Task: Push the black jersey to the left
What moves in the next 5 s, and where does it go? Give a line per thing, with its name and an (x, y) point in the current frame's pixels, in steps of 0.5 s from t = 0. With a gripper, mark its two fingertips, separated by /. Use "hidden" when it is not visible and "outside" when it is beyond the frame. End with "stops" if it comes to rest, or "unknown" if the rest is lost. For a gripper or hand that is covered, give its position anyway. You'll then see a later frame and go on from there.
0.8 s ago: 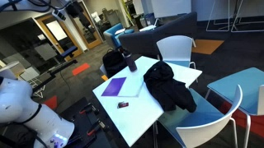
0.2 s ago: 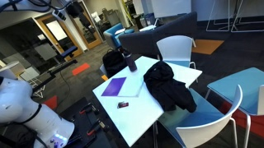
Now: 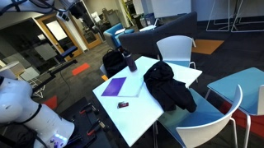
gripper: (98, 32)/(96, 33) (120, 48)/(117, 45) (133, 63)/(130, 60) (136, 67)/(133, 61) (154, 83)/(150, 73) (154, 83)/(152, 74) (161, 83)/(161, 79) (161, 81)/(161, 81) (157, 77)/(157, 77) (151, 73)/(151, 73) (148, 71)/(148, 71)

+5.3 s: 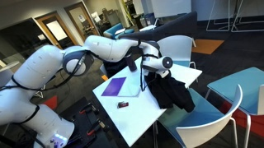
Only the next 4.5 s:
black jersey: (167, 87) (167, 87) (167, 87) (166, 87) (163, 84) (159, 82) (155, 81) stops
gripper: (151, 70)/(151, 70) (164, 73)/(164, 73) (169, 90)/(169, 90) (163, 92)/(163, 91) (156, 85)/(156, 85) (149, 79)/(149, 79) (146, 74)/(146, 74) (145, 72)/(145, 72) (153, 73)/(153, 72) (157, 68)/(157, 68)

